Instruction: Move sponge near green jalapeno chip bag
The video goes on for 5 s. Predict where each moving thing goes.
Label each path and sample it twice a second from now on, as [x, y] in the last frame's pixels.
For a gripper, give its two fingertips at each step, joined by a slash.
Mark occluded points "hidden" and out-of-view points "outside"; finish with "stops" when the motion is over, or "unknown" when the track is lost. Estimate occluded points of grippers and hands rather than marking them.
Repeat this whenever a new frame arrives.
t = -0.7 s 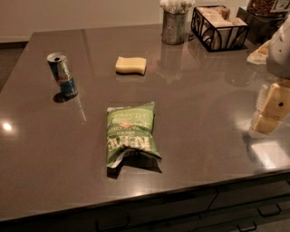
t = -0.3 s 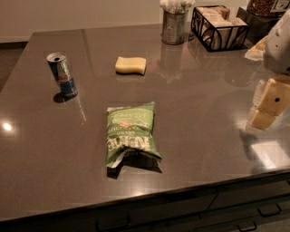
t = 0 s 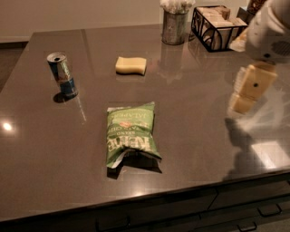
yellow sponge: [131, 66] [131, 66] [131, 66] [131, 66] [131, 66] [131, 66] [131, 66] [128, 65] [128, 65] [130, 70] [129, 83]
robot gripper with tan fingers: [233, 116]/[230, 47] [198, 92]/[201, 37] [174, 82]/[181, 36] [156, 80]/[166, 40] [137, 77]/[152, 43] [132, 79]/[146, 50] [128, 80]/[141, 55] [134, 74]/[137, 65] [138, 73]/[141, 65] [141, 77]/[144, 69] [141, 89]/[144, 81]

